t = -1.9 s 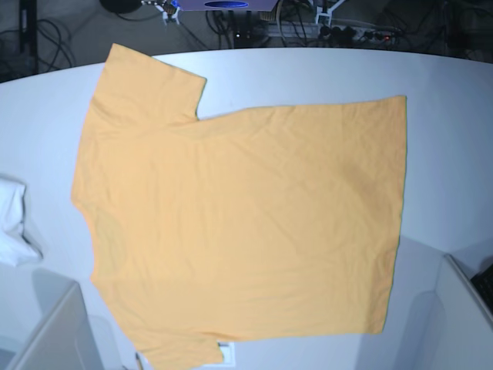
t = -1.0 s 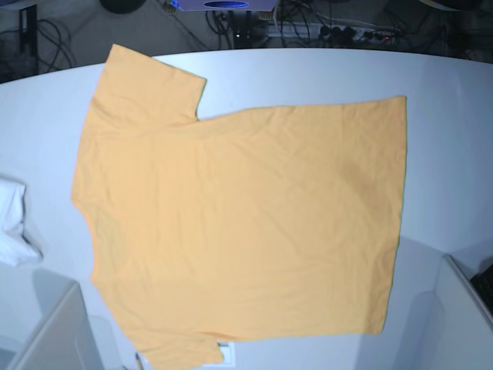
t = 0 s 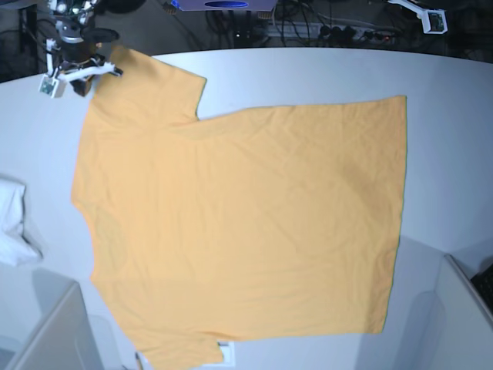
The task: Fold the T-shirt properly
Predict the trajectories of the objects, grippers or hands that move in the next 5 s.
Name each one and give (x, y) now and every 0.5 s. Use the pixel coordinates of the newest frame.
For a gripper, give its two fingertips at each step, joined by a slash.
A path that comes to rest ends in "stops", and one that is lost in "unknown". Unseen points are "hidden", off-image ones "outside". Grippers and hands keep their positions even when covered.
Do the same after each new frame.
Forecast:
orange T-shirt: (232, 217) (232, 217) (232, 217) (232, 217) (233, 217) (233, 217) (233, 212) (234, 204) (235, 202) (234, 212) (236, 225)
robot's left gripper: (415, 44)/(415, 44) (426, 69)/(422, 69) (441, 78)/(404, 87) (430, 83)/(396, 94) (417, 93)/(394, 110) (399, 112)/(387, 124) (388, 111)/(388, 112) (394, 100)/(393, 100) (393, 115)/(393, 115) (401, 150)/(400, 151) (396, 167)/(395, 167)
robot's right gripper: (79, 97)/(79, 97) (94, 138)/(82, 126) (89, 119)/(80, 106) (113, 111)/(110, 107) (113, 106)/(113, 106) (114, 106)/(113, 106) (114, 106)/(113, 106) (107, 89)/(106, 89) (112, 107)/(111, 106) (112, 157)/(112, 157) (112, 188)/(111, 187)

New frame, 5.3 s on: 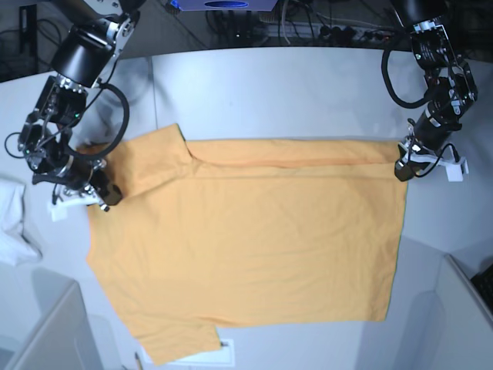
orange T-shirt: (237, 234) (238, 240) (240, 246) (240, 247) (240, 248) (240, 248) (240, 248) (240, 248) (240, 248) (240, 248) (243, 240)
robot's left gripper: (399, 178)/(399, 179) (404, 194)/(403, 195) (409, 203)/(408, 203) (393, 215)/(392, 215) (404, 219)/(389, 230) (447, 173)/(418, 193) (455, 141)/(426, 159) (425, 149)/(400, 169) (410, 171)/(396, 188) (399, 174)/(398, 175) (411, 172)/(410, 172)
robot's right gripper: (111, 204)/(111, 204) (113, 226)/(113, 225) (118, 246)/(117, 245) (114, 246)/(113, 245) (108, 254)/(102, 243) (64, 211)/(59, 202) (80, 198)/(73, 187) (82, 172)/(78, 158) (85, 172)/(82, 156) (76, 171)/(75, 170) (65, 177)/(65, 176)

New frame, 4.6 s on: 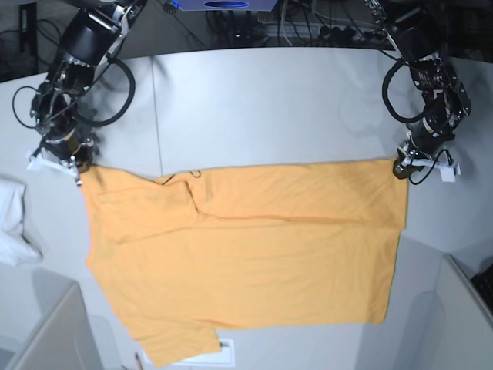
orange T-shirt: (240, 247) (243, 238) (248, 232) (248, 232) (248, 226) (247, 198) (244, 176) (243, 163) stops
robot's left gripper: (399, 174)/(398, 175) (412, 172)/(411, 173) (412, 159)/(411, 160) (412, 160)/(411, 161) (411, 152)/(410, 153) (412, 113)/(411, 113) (411, 89)/(410, 90) (411, 87)/(410, 87) (410, 81)/(409, 81) (471, 88)/(439, 98) (466, 139)/(456, 142)
robot's right gripper: (76, 172)/(76, 171) (65, 180)/(65, 179) (73, 170)/(70, 157) (94, 173)/(89, 157) (89, 166)/(88, 165) (81, 130)/(80, 130) (80, 101)/(80, 100) (70, 94)/(70, 93) (74, 89)/(74, 88) (50, 97)/(46, 87) (50, 197)/(47, 186)

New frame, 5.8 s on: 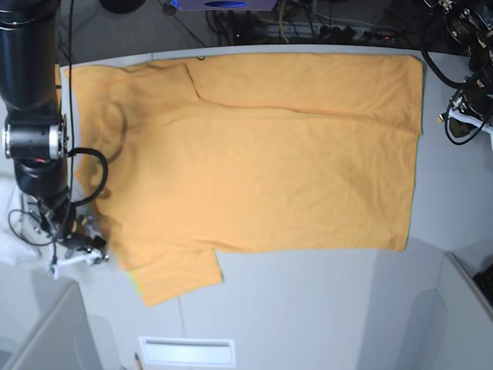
orange T-shirt: (243, 160) (243, 160) (243, 160) (243, 160) (243, 160) (243, 160) (243, 160) (242, 160) (240, 158) (239, 154) (238, 147)
robot's left gripper: (453, 135)/(453, 135) (453, 132)/(453, 132) (452, 134)/(452, 134) (470, 159)/(445, 175) (439, 221)/(412, 237) (418, 242)/(389, 255) (402, 242)/(391, 246) (387, 232)/(386, 232) (405, 228)/(404, 229) (400, 225)/(400, 225) (415, 221)/(414, 221)
robot's right gripper: (94, 264)/(82, 254) (118, 265)/(101, 252) (124, 261)/(110, 254) (119, 255)/(118, 255) (119, 254)/(118, 254) (119, 254)/(118, 254) (119, 255)/(118, 254) (116, 255)/(115, 255) (103, 261)/(103, 261) (102, 255)/(102, 255) (101, 250)/(100, 250)

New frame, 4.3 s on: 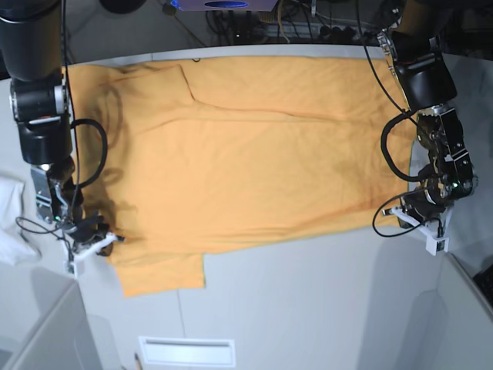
orange T-shirt: (239, 156) (238, 150) (239, 142) (239, 133) (241, 125) (242, 120) (242, 117) (243, 115) stops
robot's left gripper: (400, 225)/(399, 225) (414, 222)/(413, 223) (414, 208)/(414, 208) (415, 192)/(414, 192) (413, 177)/(412, 177) (424, 162)/(423, 162) (422, 145)/(421, 145) (419, 122)/(418, 122) (418, 111)/(417, 111) (426, 113)/(410, 112) (414, 121)/(414, 121)
robot's right gripper: (105, 258)/(104, 258) (99, 249)/(98, 249) (89, 242)/(89, 241) (80, 219)/(79, 219) (67, 199)/(66, 199) (70, 179)/(70, 179) (71, 157)/(70, 156) (77, 140)/(77, 140) (79, 127)/(78, 127) (88, 120)/(71, 115) (91, 133)/(91, 133)

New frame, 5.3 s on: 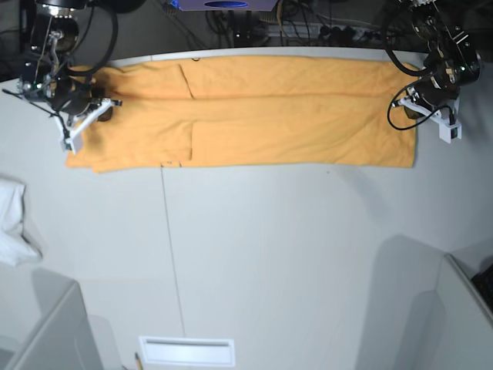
orange T-shirt: (243, 113) (239, 152) (239, 169) (239, 172) (239, 172) (239, 172) (239, 172) (240, 170) (241, 168) (242, 166) (235, 166)
robot's left gripper: (406, 117)/(406, 117) (394, 158)/(394, 158) (408, 191)/(408, 191) (425, 164)/(424, 164) (430, 158)/(394, 160) (409, 172)/(384, 176) (391, 173)/(389, 173) (426, 159)/(424, 160) (386, 172)/(384, 172) (305, 177)/(303, 176) (270, 172)/(268, 171)
robot's right gripper: (107, 123)/(107, 123) (101, 158)/(101, 158) (92, 209)/(92, 209) (102, 193)/(102, 193) (109, 182)/(109, 182) (109, 179)/(109, 179) (107, 177)/(107, 177) (108, 174)/(108, 174) (108, 180)/(108, 180) stops

